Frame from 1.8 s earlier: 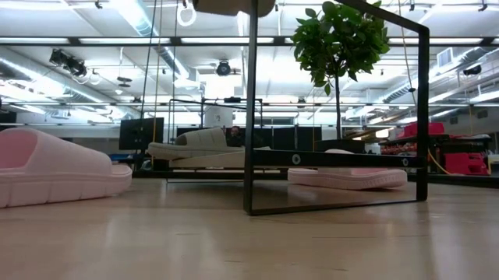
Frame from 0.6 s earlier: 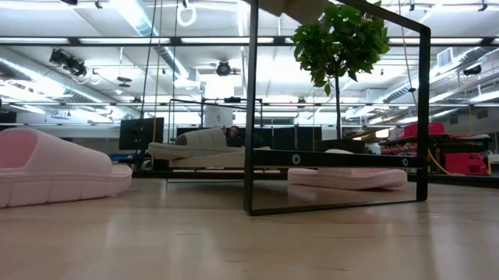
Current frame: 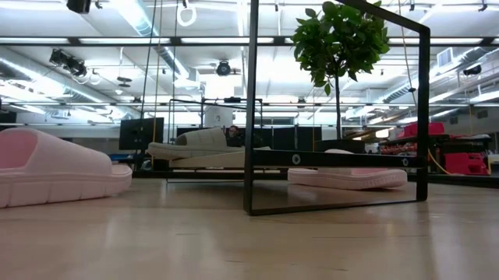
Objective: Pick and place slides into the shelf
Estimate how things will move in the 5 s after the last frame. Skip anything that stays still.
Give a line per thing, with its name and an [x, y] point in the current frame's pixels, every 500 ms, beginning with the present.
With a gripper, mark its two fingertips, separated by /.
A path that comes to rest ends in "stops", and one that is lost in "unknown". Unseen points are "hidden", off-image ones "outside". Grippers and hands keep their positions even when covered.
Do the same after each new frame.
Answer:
beige slide sandal: hidden hidden [263, 5] [219, 20] [210, 23] [211, 22] [204, 21] [205, 21] [204, 22] [203, 21] [195, 15]
robot's left gripper: outside outside outside outside outside outside/[147, 8] outside/[148, 9] outside/[148, 3] outside [163, 4]/[160, 8] [161, 7]/[159, 9]
robot's right gripper: outside outside outside [222, 14]/[222, 24] [215, 14]/[216, 24] [216, 15]/[216, 24] [212, 13]/[213, 22] [214, 14]/[214, 24] [214, 15]/[214, 24] [213, 15]/[214, 24] [202, 0]/[204, 18]

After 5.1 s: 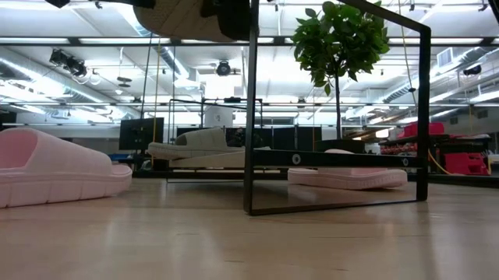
beige slide sandal: [193, 14] [193, 37] [201, 46] [214, 78] [221, 104] [218, 114] [225, 117] [219, 136] [224, 138] stops
robot's left gripper: [160, 7]/[158, 9] [150, 7]/[149, 8] [140, 5]/[137, 6] [164, 42]/[162, 44] [181, 78]/[178, 81] [179, 91]/[177, 94] [181, 99]/[179, 101] [164, 129]/[161, 132] [172, 130]/[168, 133] [173, 133]/[166, 139] [159, 136]/[144, 147]
robot's right gripper: outside/[201, 12] outside outside outside outside outside stops

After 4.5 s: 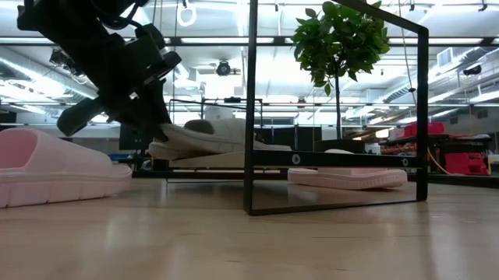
robot's left gripper: [173, 133]/[166, 139] [159, 136]/[144, 147] [149, 87]/[139, 94] outside outside outside outside outside outside outside outside
robot's right gripper: outside outside outside outside/[390, 5] outside/[396, 8] outside outside/[404, 17] [395, 61]/[410, 89] [385, 100]/[408, 121] [368, 126]/[391, 147] [371, 135]/[394, 157]

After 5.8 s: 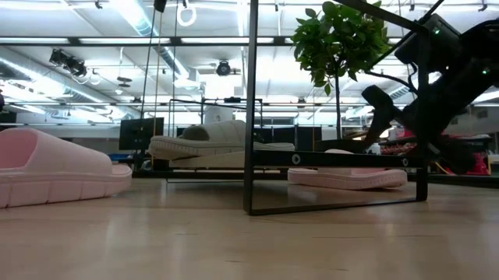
pink slide sandal: [347, 173] [347, 173] [354, 173] [412, 143] [423, 86] [412, 30] [363, 19] [338, 39] [322, 51] [319, 75] [306, 87]
robot's right gripper: [361, 152]/[382, 173] [365, 158]/[381, 174] [384, 163]/[386, 165] [420, 114]/[421, 115] [418, 46]/[418, 47] outside outside [351, 3]/[351, 4] [337, 12]/[337, 13] [341, 42]/[341, 42] [328, 55]/[328, 56]

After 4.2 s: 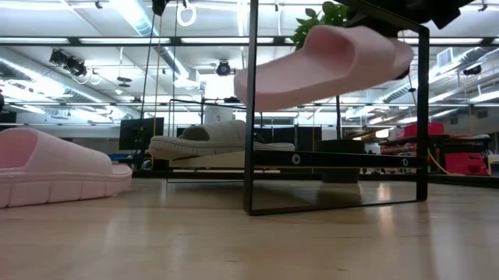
pink slide sandal: [326, 68] [314, 80] [301, 92] [289, 103] [282, 112] [279, 124] [275, 130] [274, 134] [273, 135] stops
robot's right gripper: [344, 31]/[344, 32] [333, 43]/[333, 44] [320, 63]/[320, 64] [311, 65]/[311, 66] [306, 76]/[306, 77] [301, 97]/[301, 97] [297, 117]/[297, 117] [293, 126]/[294, 127] [294, 130]/[294, 131] [292, 128]/[295, 134] [291, 125]/[299, 141]

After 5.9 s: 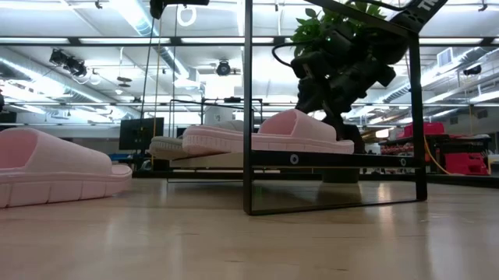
pink slide sandal: [55, 170] [55, 170] [55, 170] [55, 170] [55, 170] [55, 170] [55, 171] [55, 171] [56, 172] [68, 104] [110, 18]
robot's left gripper: [207, 4]/[208, 2] [207, 5]/[208, 2] [199, 20]/[200, 17] [170, 41]/[173, 38] [133, 43]/[135, 40] [45, 38]/[48, 35] [11, 97]/outside [44, 119]/outside [56, 154]/[12, 174] [32, 123]/[29, 124] outside
robot's right gripper: [289, 126]/[299, 143] [292, 124]/[302, 139] [317, 105]/[327, 120] [363, 78]/[371, 92] [366, 66]/[374, 81] [385, 53]/[385, 72] [363, 21]/[365, 46] [352, 5]/[356, 33] [351, 7]/[355, 34] [354, 3]/[359, 31] outside/[355, 9]

